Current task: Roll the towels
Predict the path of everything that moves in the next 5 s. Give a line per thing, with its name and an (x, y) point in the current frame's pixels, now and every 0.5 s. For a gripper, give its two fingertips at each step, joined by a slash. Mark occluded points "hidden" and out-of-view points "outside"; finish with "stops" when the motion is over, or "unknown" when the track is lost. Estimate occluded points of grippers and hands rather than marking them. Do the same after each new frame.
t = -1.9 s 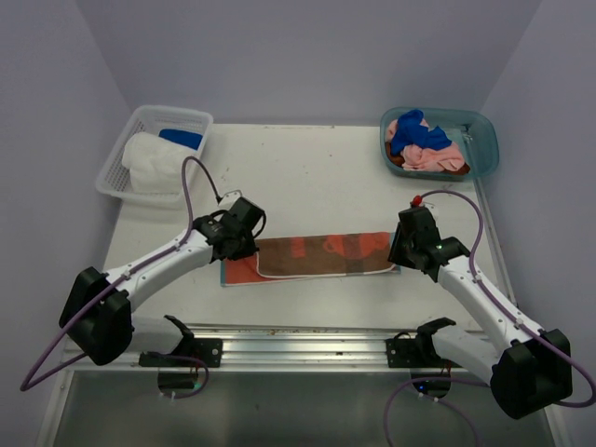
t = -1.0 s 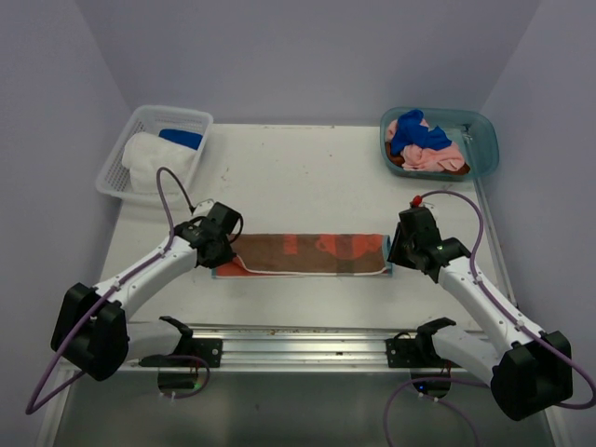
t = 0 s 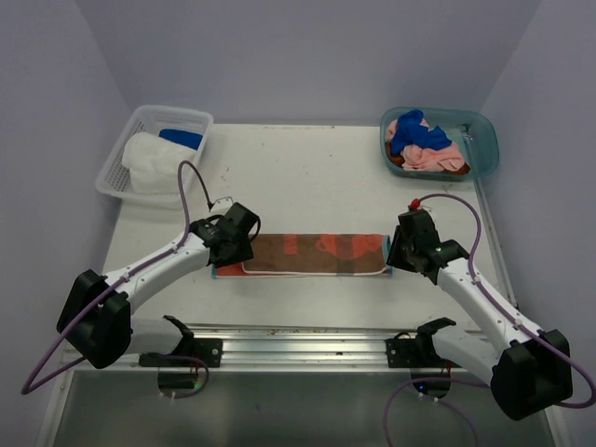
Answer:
robot's left gripper: (227, 260)/(244, 255) (202, 259)/(223, 249) (201, 259)/(222, 250) (196, 251)/(217, 243) (236, 240)/(254, 236) (220, 259)/(237, 255) (217, 258)/(234, 253) (219, 255)/(236, 250) (219, 257)/(236, 252) (217, 250)/(234, 245) (210, 255)/(227, 248)
robot's right gripper: (389, 259)/(399, 262) (389, 261)/(398, 263) (389, 260)/(398, 263) (389, 260)/(398, 263) (387, 259)/(396, 261) (365, 249)/(374, 250) (387, 246)/(396, 249) (352, 228)/(363, 229) (375, 253)/(385, 254) (386, 245)/(398, 248) (387, 257)/(391, 259)

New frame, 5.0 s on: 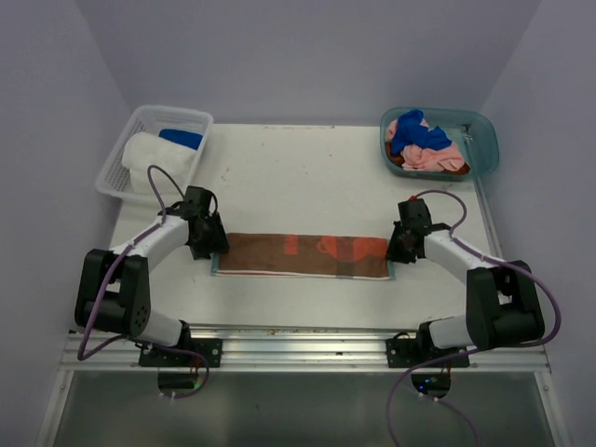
brown and orange towel: (304, 256) (307, 255) (329, 246) (308, 247) (293, 249) (290, 251) (288, 252) (288, 252) (288, 251) (283, 246) (281, 244)
robot's left gripper: (211, 256)/(227, 250) (219, 260)/(234, 255) (250, 261)/(265, 258) (221, 248)/(237, 242) (229, 262)/(242, 258) (231, 261)/(243, 257) (223, 262)/(237, 258) (230, 244)/(246, 239) (239, 245)/(250, 242) (245, 236)/(245, 236) (244, 232)/(248, 231)
robot's right gripper: (387, 257)/(390, 258) (393, 256)/(393, 256) (402, 232)/(402, 232) (334, 226)/(335, 226) (283, 231)/(283, 231) (263, 243)/(263, 243) (250, 240)/(262, 237) (318, 221)/(318, 221) (319, 232)/(319, 232) stops

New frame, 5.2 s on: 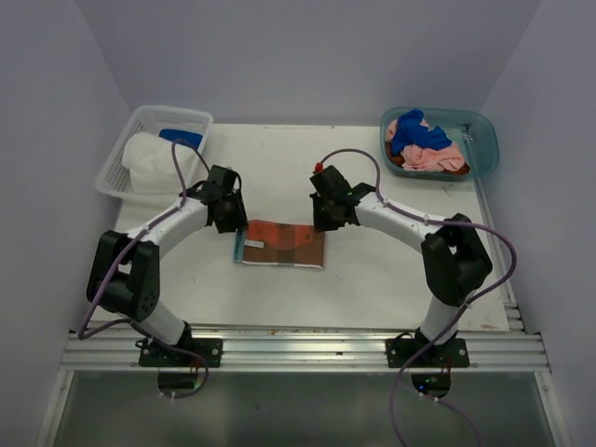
brown and orange towel: (281, 244) (281, 244) (289, 261) (291, 264) (291, 262) (292, 263) (297, 259) (300, 255) stops
robot's left gripper: (236, 229)/(247, 226) (248, 241)/(260, 239) (262, 241)/(270, 239) (269, 216)/(278, 215) (268, 261)/(275, 261) (280, 287)/(287, 287) (281, 282)/(288, 282) (269, 262)/(282, 263) (266, 286)/(278, 286) (269, 288)/(280, 288) (271, 290)/(279, 290)
robot's right gripper: (317, 229)/(317, 229) (316, 235)/(316, 235) (319, 276)/(319, 276) (317, 276)/(317, 276) (306, 277)/(306, 276) (311, 282)/(311, 282) (314, 288)/(314, 288) (310, 279)/(315, 278) (313, 295)/(321, 293) (308, 298)/(317, 296) (313, 297)/(314, 297)

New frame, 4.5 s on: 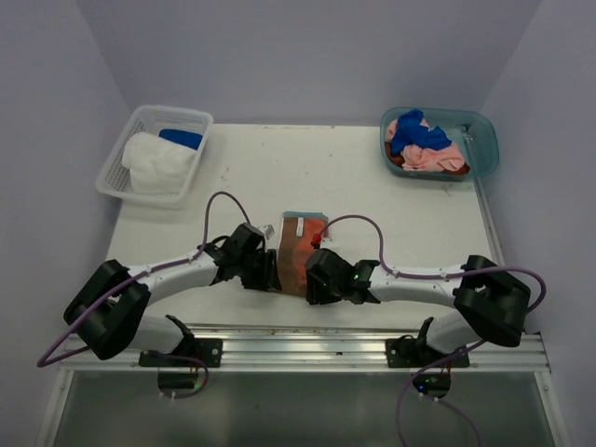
brown and orange towel: (302, 255) (302, 255) (301, 255) (300, 254) (299, 251) (300, 246) (301, 235) (301, 225) (300, 222) stops
robot's left gripper: (269, 288)/(280, 288) (271, 290)/(279, 290) (271, 292)/(279, 291) (274, 294)/(274, 294) (274, 289)/(274, 289) (275, 278)/(275, 278) (274, 256)/(274, 256) (277, 249)/(279, 248) (272, 243)/(278, 241) (288, 251)/(291, 251) (295, 240)/(297, 240)
robot's right gripper: (308, 298)/(317, 296) (313, 297)/(314, 297) (313, 297)/(317, 296) (319, 295)/(319, 295) (320, 289)/(320, 289) (320, 282)/(320, 282) (319, 261)/(319, 261) (322, 249)/(322, 249) (322, 248)/(322, 248) (319, 242)/(319, 242) (316, 240)/(324, 240)

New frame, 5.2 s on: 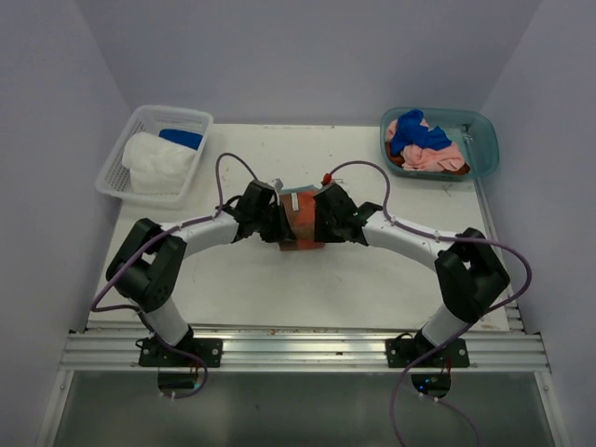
brown and orange towel: (302, 218) (303, 217) (304, 216) (304, 215) (304, 239) (310, 255) (311, 258) (312, 258) (313, 259) (312, 265) (311, 266)
robot's left gripper: (293, 239)/(295, 238) (295, 235)/(297, 235) (293, 233)/(294, 232) (292, 229)/(293, 229) (283, 253)/(284, 253) (282, 263)/(283, 263) (283, 262)/(285, 261) (288, 262)/(289, 262) (291, 264)/(292, 264) (294, 245)/(295, 245) (280, 232)/(285, 232)
robot's right gripper: (316, 237)/(326, 237) (311, 240)/(317, 240) (311, 228)/(315, 228) (312, 225)/(316, 225) (309, 257)/(311, 257) (317, 272)/(321, 271) (325, 268)/(329, 268) (331, 272)/(331, 272) (332, 276)/(333, 276) (315, 291)/(315, 291) (309, 279)/(313, 279)

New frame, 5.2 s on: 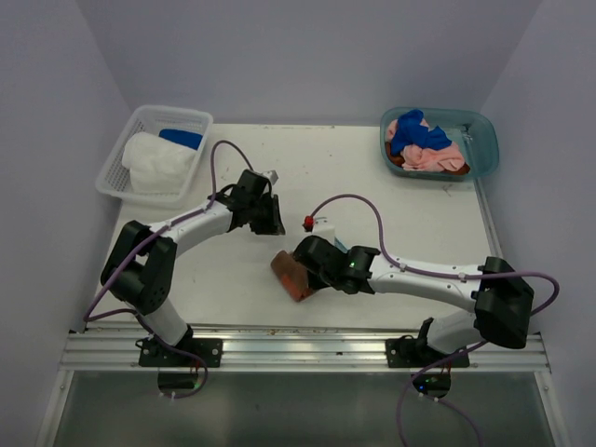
robot's left gripper: (279, 232)/(284, 232) (272, 227)/(276, 226) (248, 250)/(257, 249) (250, 281)/(264, 277) (260, 284)/(270, 281) (260, 288)/(272, 283) (268, 288)/(270, 287) (275, 279)/(275, 278) (284, 270)/(284, 270) (288, 265)/(289, 265) (293, 262)/(293, 262)
robot's right gripper: (309, 277)/(313, 276) (312, 277)/(315, 276) (286, 280)/(291, 276) (303, 270)/(303, 270) (296, 285)/(296, 285) (293, 284)/(293, 284) (293, 285)/(293, 285) (291, 284)/(291, 284) (291, 284)/(291, 284) (304, 269)/(304, 269) (324, 258)/(324, 258)

